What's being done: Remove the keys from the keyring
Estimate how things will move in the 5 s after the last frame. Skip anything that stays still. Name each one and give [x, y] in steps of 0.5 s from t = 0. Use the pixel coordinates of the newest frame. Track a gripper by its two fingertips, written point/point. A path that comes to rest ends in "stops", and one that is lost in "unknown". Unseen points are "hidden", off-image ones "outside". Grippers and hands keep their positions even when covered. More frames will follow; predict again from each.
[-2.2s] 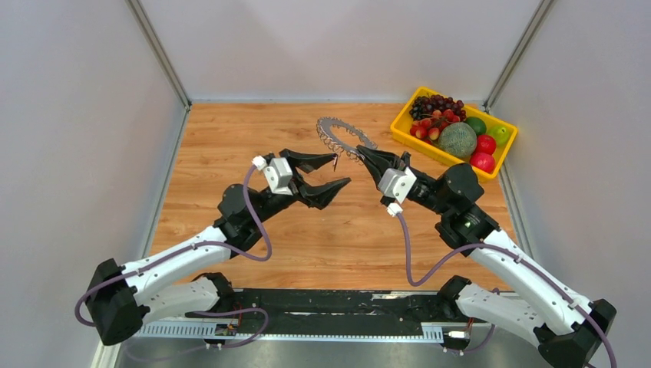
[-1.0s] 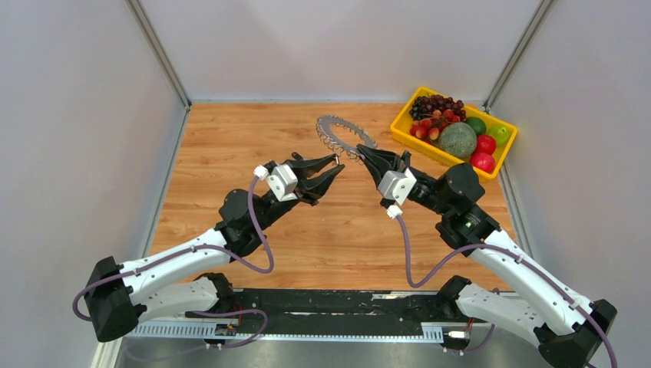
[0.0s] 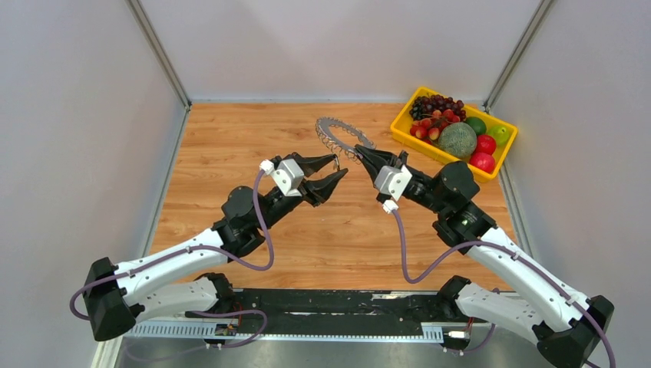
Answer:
large metal keyring disc with small rings: [345, 138] [345, 135] [345, 134] [345, 134] [344, 158] [343, 188] [336, 202] [324, 201] [339, 199] [347, 206] [333, 207]
robot's left gripper: [336, 155]/[347, 168] [325, 155]/[345, 171] [338, 156]/[352, 168] [344, 153]/[346, 154] [348, 152]/[348, 152] [347, 170]/[347, 170] [333, 200]/[333, 200] [318, 164]/[318, 164] [313, 173]/[313, 173] [326, 183]/[326, 183] [330, 187]/[330, 187]
robot's right gripper: [354, 148]/[354, 148] [354, 145]/[354, 144] [354, 144]/[354, 144] [354, 144]/[354, 144] [357, 155]/[357, 155] [359, 199]/[375, 179] [374, 201]/[396, 180] [368, 204]/[388, 185] [363, 207]/[377, 187] [353, 210]/[361, 191] [342, 209]/[345, 197]

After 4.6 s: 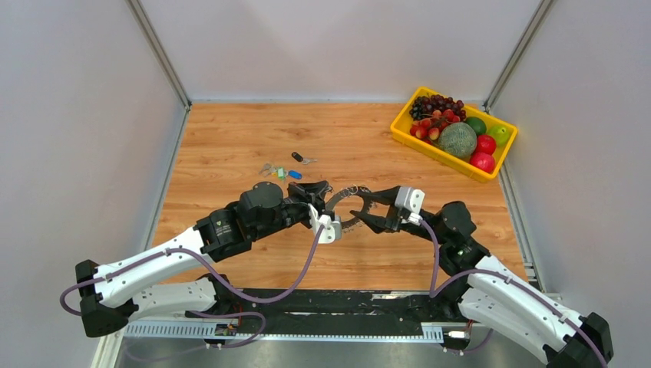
large metal keyring disc with small rings: [349, 207] [334, 208] [338, 213] [334, 211] [337, 213] [341, 213] [338, 209] [339, 212] [343, 218] stops
robot's left gripper: [327, 184]/[327, 184] [330, 188]/[330, 188] [333, 193]/[333, 193] [332, 192]/[332, 192] [331, 193]/[331, 193] [331, 194]/[331, 194] [326, 188]/[326, 188] [331, 192]/[331, 192] stops
robot's right gripper: [350, 210]/[356, 194] [341, 209]/[343, 196] [335, 203]/[337, 193] [337, 206]/[338, 197] [333, 207]/[334, 200] [332, 203]/[332, 203] [326, 196]/[326, 196] [340, 194]/[346, 179] [339, 183]/[345, 171] [341, 200]/[344, 185] [338, 203]/[340, 187]

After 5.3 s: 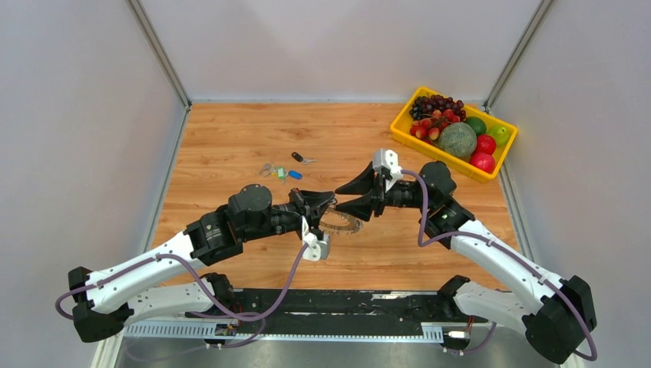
robot's right gripper: [334, 206]/[335, 191] [329, 206]/[329, 199] [328, 198]/[328, 198] [336, 189]/[336, 189] [343, 186]/[348, 182] [343, 203]/[347, 188] [334, 216]/[336, 201] [331, 210]/[331, 210] [344, 203]/[344, 203] [349, 177]/[356, 178] [337, 202]/[343, 189]

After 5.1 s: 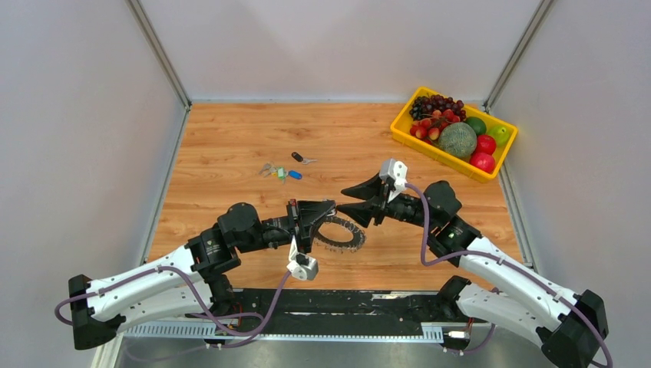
robot's right gripper: [336, 206]/[341, 192] [339, 215]/[342, 198] [329, 224]/[330, 209] [329, 227]/[330, 211] [327, 216]/[328, 209] [329, 215]/[334, 212] [339, 210]/[348, 188] [333, 215]/[337, 199] [332, 223]/[334, 207] [329, 216]/[329, 216] [336, 198]/[336, 198]

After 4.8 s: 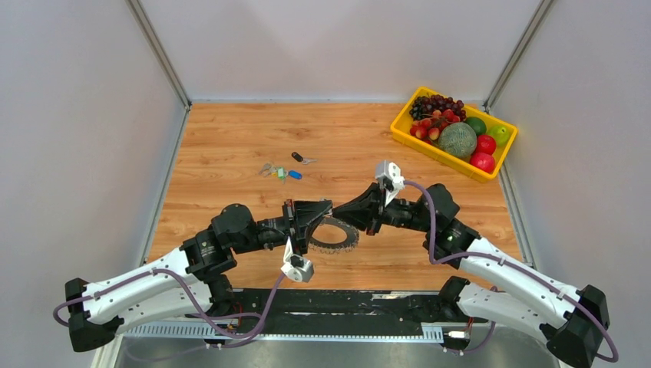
large metal keyring disc with small rings: [332, 235] [343, 233] [354, 232] [346, 245] [337, 245] [341, 242] [336, 246] [338, 228] [334, 236] [335, 241] [340, 240]
robot's left gripper: [332, 205]/[332, 205] [340, 212]/[340, 212] [342, 214]/[342, 214] [341, 214]/[341, 214] [341, 215]/[341, 215] [341, 216]/[341, 216] [338, 211]/[338, 211] stops
robot's right gripper: [331, 211]/[331, 211] [342, 194]/[342, 194] [352, 194]/[356, 188] [352, 225]/[356, 204] [340, 234]/[341, 215] [334, 230]/[334, 225] [328, 228]/[328, 228] [328, 230]/[334, 207] [352, 230]/[357, 210] [352, 218]/[352, 217] [329, 223]/[330, 222]

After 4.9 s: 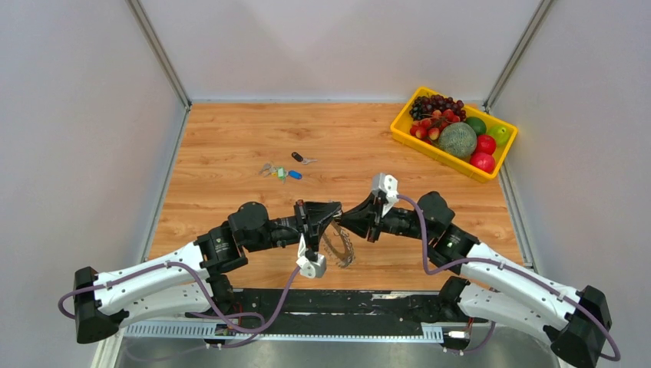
large metal keyring disc with small rings: [338, 242] [343, 232] [343, 232] [340, 238] [340, 238] [345, 239] [344, 242] [339, 240] [339, 235] [335, 228] [333, 222]
robot's right gripper: [333, 220]/[333, 220] [344, 215]/[348, 206] [347, 215]/[353, 203] [346, 228]/[351, 210] [345, 225]/[350, 210] [345, 211]/[351, 198] [342, 227]/[347, 211] [347, 231]/[349, 218] [339, 226]/[340, 223] [331, 222]/[331, 222] [346, 211]/[346, 211]

